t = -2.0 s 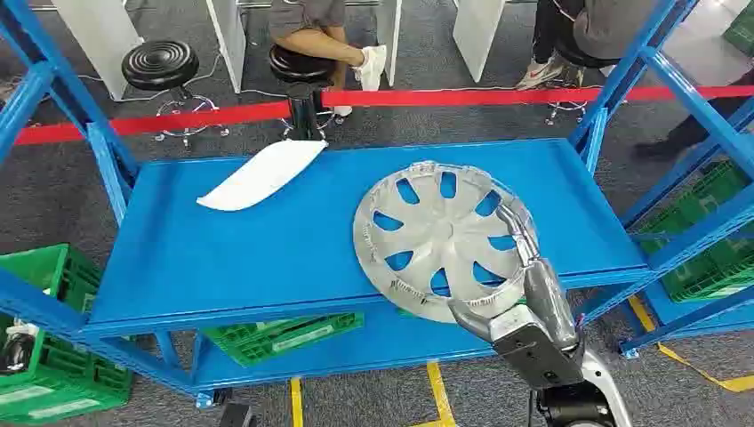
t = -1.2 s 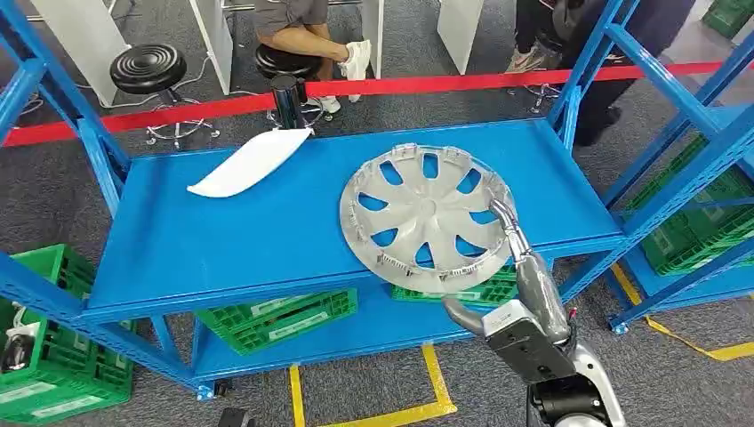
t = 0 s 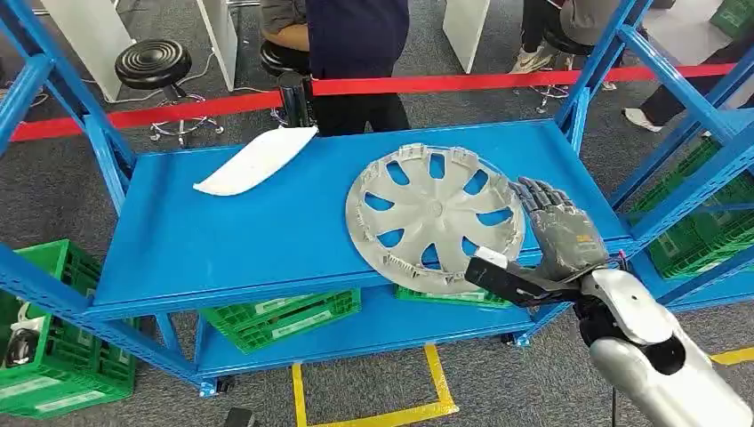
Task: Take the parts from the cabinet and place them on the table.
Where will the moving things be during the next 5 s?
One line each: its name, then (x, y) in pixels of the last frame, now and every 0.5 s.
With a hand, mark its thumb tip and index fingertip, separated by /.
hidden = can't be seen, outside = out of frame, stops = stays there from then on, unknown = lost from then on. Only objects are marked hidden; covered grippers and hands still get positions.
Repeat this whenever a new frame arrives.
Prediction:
silver hubcap: (434, 219) (434, 219) (434, 219) (434, 219) (434, 219) (434, 219) (433, 218) (432, 213) (435, 212) (444, 195) (455, 152)
five-fingered robot hand: (491, 263)/(511, 184) (487, 256)/(503, 192) (474, 257)/(483, 202) (456, 264)/(455, 214) (437, 270)/(427, 226) (431, 271)/(421, 229) (430, 268)/(418, 230) (431, 262)/(423, 236) (434, 259)/(429, 247) (445, 244)/(438, 236) (469, 210)/(470, 199)

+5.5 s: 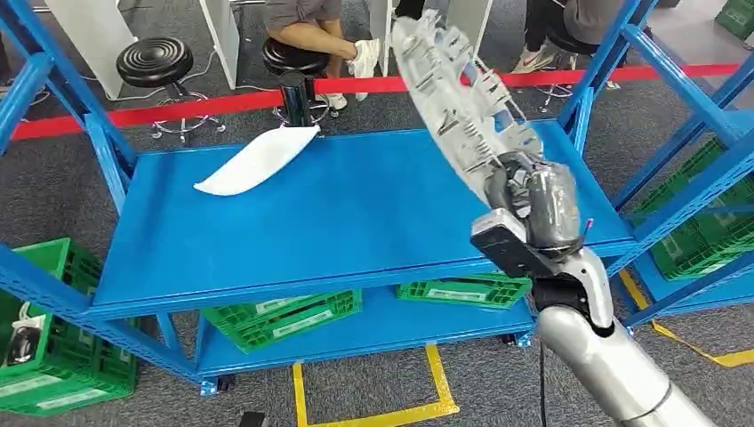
silver hubcap: (465, 109) (529, 91) (572, 79) (532, 92) (359, 146) (328, 170) (339, 183) (363, 191) (375, 186) (377, 189) (382, 184)
five-fingered robot hand: (492, 177)/(502, 162) (555, 177)/(557, 162) (604, 179)/(604, 164) (602, 192)/(614, 175) (521, 215)/(519, 200) (507, 235)/(502, 219) (489, 245)/(490, 229) (487, 259)/(495, 242) (487, 255)/(496, 238) (490, 257)/(500, 240) (496, 253)/(505, 236)

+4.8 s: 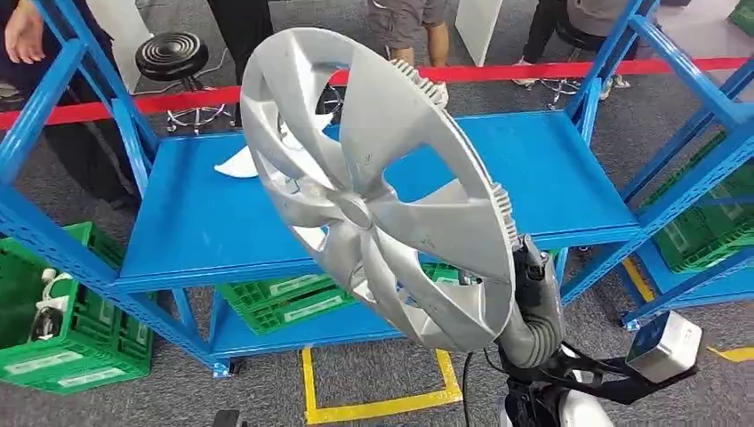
silver hubcap: (378, 190) (390, 181) (402, 184) (404, 184) (397, 182) (389, 179) (397, 184) (384, 186) (385, 190) (388, 192) (393, 194)
five-fingered robot hand: (492, 258)/(502, 242) (502, 252)/(511, 236) (507, 255)/(515, 239) (501, 252)/(510, 235) (495, 247)/(504, 230) (488, 242)/(497, 225) (494, 247)/(504, 230) (483, 245)/(492, 229) (483, 250)/(494, 234) (477, 248)/(488, 232) (471, 247)/(481, 232)

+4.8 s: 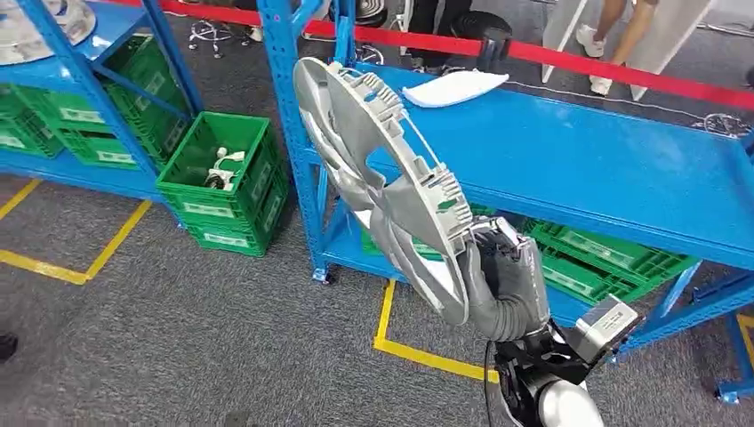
silver hubcap: (383, 191) (408, 198) (394, 197) (390, 197) (385, 193) (400, 193) (393, 198) (395, 197) (397, 195) (394, 196) (380, 206)
five-fingered robot hand: (464, 242)/(475, 226) (482, 256)/(491, 241) (470, 254)/(481, 239) (467, 254)/(477, 238) (462, 250)/(472, 234) (474, 254)/(484, 239) (469, 256)/(479, 241) (469, 256)/(479, 241) (467, 255)/(478, 240) (465, 256)/(476, 240) (457, 261)/(467, 246)

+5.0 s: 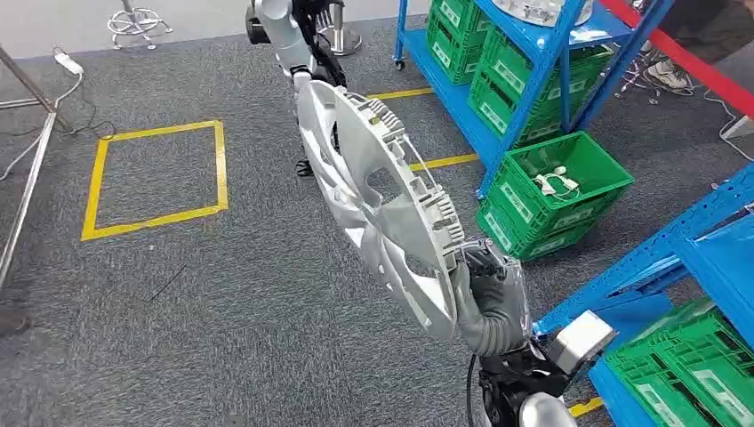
silver hubcap: (378, 208) (382, 212) (378, 213) (374, 209) (365, 202) (373, 198) (376, 198) (379, 198) (364, 196) (378, 199) (374, 194)
five-fingered robot hand: (456, 262)/(467, 247) (460, 266)/(470, 251) (453, 262)/(464, 247) (448, 256)/(458, 240) (444, 252)/(455, 236) (454, 253)/(465, 237) (457, 254)/(468, 238) (460, 255)/(471, 239) (444, 248)/(455, 233) (458, 254)/(469, 239) (454, 251)/(465, 236)

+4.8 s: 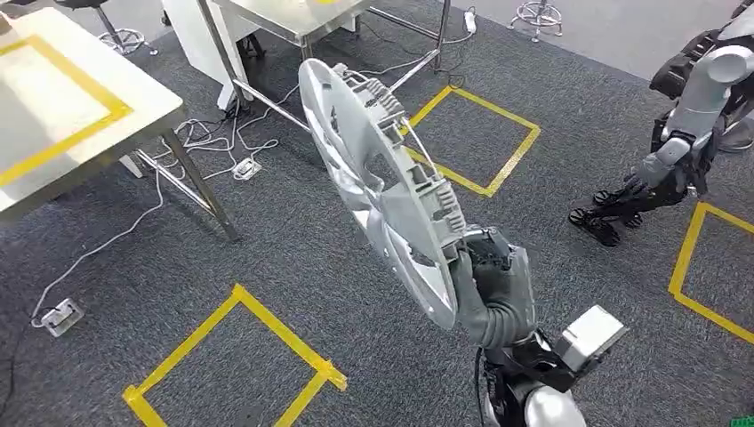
silver hubcap: (379, 192) (368, 197) (371, 194) (372, 196) (372, 195) (375, 197) (373, 196) (372, 197) (370, 184) (335, 172) (356, 179)
five-fingered robot hand: (457, 250)/(468, 235) (451, 252)/(462, 237) (453, 248)/(464, 233) (455, 251)/(466, 235) (455, 249)/(466, 234) (459, 252)/(470, 237) (457, 251)/(467, 235) (456, 251)/(467, 236) (462, 241)/(472, 225) (434, 231)/(444, 216) (450, 239)/(461, 224)

